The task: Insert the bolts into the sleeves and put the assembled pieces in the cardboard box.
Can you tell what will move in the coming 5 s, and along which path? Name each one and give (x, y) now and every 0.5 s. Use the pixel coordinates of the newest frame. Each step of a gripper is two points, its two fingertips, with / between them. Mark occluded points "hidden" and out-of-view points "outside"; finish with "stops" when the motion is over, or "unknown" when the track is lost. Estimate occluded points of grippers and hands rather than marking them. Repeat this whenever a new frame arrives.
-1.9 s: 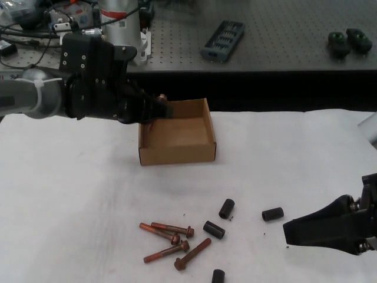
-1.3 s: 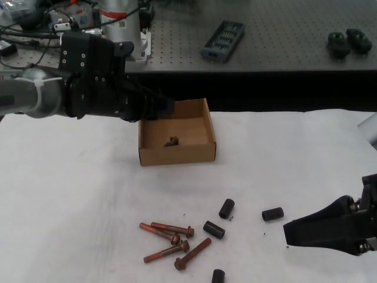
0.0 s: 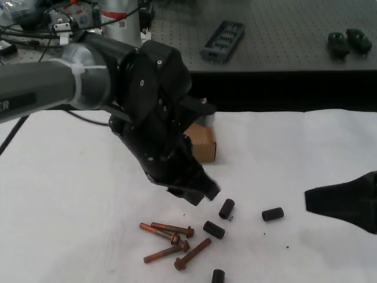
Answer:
robot's left gripper: (203, 198)/(215, 202) (201, 269)/(215, 271) (207, 267)/(226, 268) (209, 272)/(232, 273) (206, 281)/(228, 282) (204, 277)/(227, 280) (199, 273)/(218, 278) (195, 278)/outside (200, 277)/(210, 282) (165, 150)/(176, 152) (76, 154)/(89, 156)
robot's right gripper: (316, 198)/(319, 197) (330, 201)/(334, 202) (332, 207)/(335, 207) (332, 207)/(335, 207) (333, 210)/(336, 210) (333, 210)/(336, 210) (333, 210)/(336, 210) (333, 210)/(336, 210) (333, 210)/(336, 210) (299, 227)/(302, 227) (209, 210)/(220, 216)

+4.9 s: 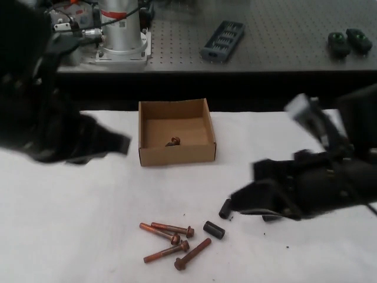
black sleeve: hidden (57, 156) (49, 153) (41, 150) (34, 147) (31, 145) (28, 142) stops
rusty bolt: (167, 252) (167, 252) (167, 252) (167, 252) (167, 252) (167, 249) (167, 245) (168, 249) (178, 260) hidden hidden
rusty bolt: (193, 254) (193, 254) (193, 254) (193, 254) (193, 254) (196, 251) (198, 249) (199, 248) (199, 248) hidden (215, 249)
robot's left gripper: (87, 143)/(99, 145) (47, 159)/(61, 162) (26, 151)/(41, 153) (23, 150)/(37, 153) (23, 150)/(37, 153) (23, 150)/(37, 153) (17, 146)/(32, 149) (14, 144)/(29, 147) stops
robot's right gripper: (228, 203)/(237, 207) (188, 216)/(194, 220) (154, 217)/(164, 226) (149, 225)/(160, 241) (165, 247)/(174, 261) (162, 250)/(168, 261) (165, 240)/(170, 251) (167, 242)/(169, 246) (176, 267)/(179, 270) outside outside

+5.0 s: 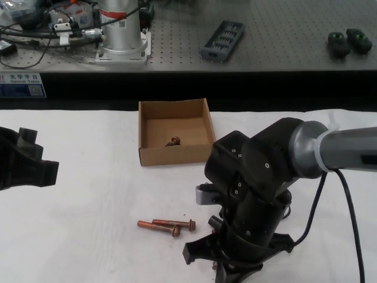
black sleeve: (26, 141) (26, 141) (26, 141) (26, 141) (47, 139) (115, 153) (197, 208) (247, 252) (257, 256) (258, 256) (253, 250)
rusty bolt: hidden hidden (213, 268) (217, 268) (208, 232) (216, 178) (261, 186) (270, 199) (269, 199) (268, 201) (267, 203)
rusty bolt: (215, 249) (214, 249) hidden hidden hidden (225, 249) stops
robot's left gripper: (14, 144)/(29, 147) (14, 144)/(29, 147) (14, 144)/(29, 147) (14, 144)/(29, 147) (23, 145)/(38, 148) (97, 144)/(108, 146) (204, 217)/(213, 223) (243, 251)/(252, 260) (256, 259)/(264, 269) (255, 258)/(264, 268) (251, 252)/(260, 261)
robot's right gripper: outside (216, 278)/(221, 277) (208, 271)/(220, 270) (219, 271)/(223, 271) (205, 249)/(209, 248) (219, 159)/(223, 159) (270, 154)/(273, 154) (268, 186)/(270, 186) (268, 186)/(270, 186) (267, 187)/(269, 187) (266, 189)/(268, 189)

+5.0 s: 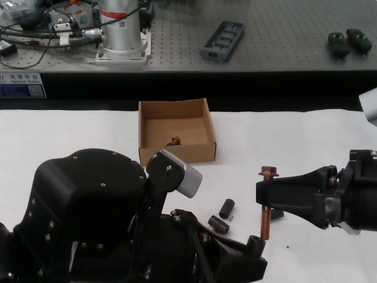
black sleeve: (253, 250) (258, 255) (259, 245) (261, 226) (230, 173) (177, 98) (178, 103) (176, 115) (167, 116) (158, 117) (151, 119)
rusty bolt: (267, 203) (266, 206) (264, 205) (264, 204) (232, 169) (178, 110) (177, 111) (175, 121) (166, 122) (156, 123) (149, 124)
robot's left gripper: (251, 252)/(260, 261) (256, 260)/(264, 268) (257, 243)/(266, 250) (257, 221)/(267, 225) (236, 165)/(246, 165) (173, 107)/(182, 106) (177, 108)/(185, 109) (172, 117)/(180, 118) (162, 115)/(169, 116) (155, 113)/(163, 114) (151, 124)/(158, 125)
robot's right gripper: (266, 189)/(268, 189) (264, 192)/(266, 192) (263, 192)/(265, 191) (264, 197)/(266, 196) (267, 207)/(279, 204) (294, 226)/(297, 226) (309, 256)/(311, 256) (309, 260)/(310, 259) stops

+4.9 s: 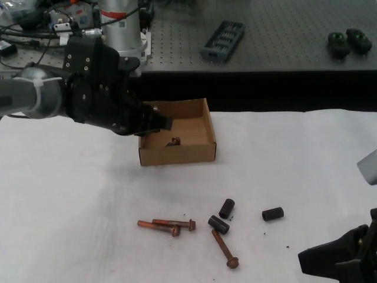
black sleeve: (151, 118) (157, 122) (165, 127) (157, 142) (147, 140) stops
rusty bolt: (149, 124) (155, 128) (163, 132) (160, 145) hidden hidden hidden hidden hidden hidden hidden
robot's left gripper: (150, 121)/(158, 122) (156, 113)/(164, 114) (159, 126)/(167, 127) (159, 127)/(175, 129) (164, 142)/(175, 150) (208, 172)/(212, 189) (218, 183)/(221, 201) (226, 197)/(223, 216) (221, 213)/(218, 228) (225, 214)/(222, 228) (224, 213)/(221, 227)
robot's right gripper: (309, 260)/(310, 259) (309, 260)/(310, 259) (309, 260)/(310, 259) (309, 260)/(310, 259) (303, 245)/(305, 245) (307, 217)/(308, 216) (325, 171)/(326, 170) stops

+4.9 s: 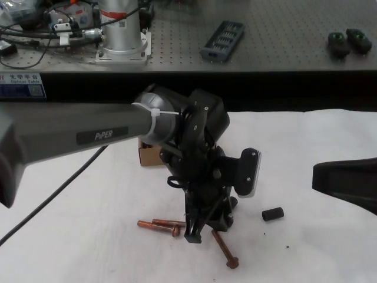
rusty bolt: (225, 249) (220, 251) (220, 251) (218, 253) (213, 256) (211, 259) stops
rusty bolt: (174, 223) (174, 223) (174, 223) (171, 225) (166, 227) stops
black sleeve: (223, 220) (220, 223) (220, 222) hidden hidden hidden hidden hidden hidden hidden (92, 132)
robot's left gripper: (227, 209)/(224, 224) (222, 215)/(220, 229) (221, 216)/(223, 225) (209, 219)/(213, 226) (196, 229)/(201, 236) (194, 229)/(201, 240) (199, 231)/(204, 239) (199, 231)/(204, 239) (209, 216)/(216, 221) (135, 100)/(144, 103) (90, 113)/(100, 117)
robot's right gripper: (324, 173)/(325, 172) (324, 173)/(325, 173) (324, 178)/(325, 177) (324, 178)/(325, 177) (324, 178)/(325, 177) (324, 178)/(325, 177) (324, 178)/(325, 177) (324, 178)/(325, 177) (312, 222)/(314, 222) (242, 222)/(244, 224) (223, 260)/(226, 264)

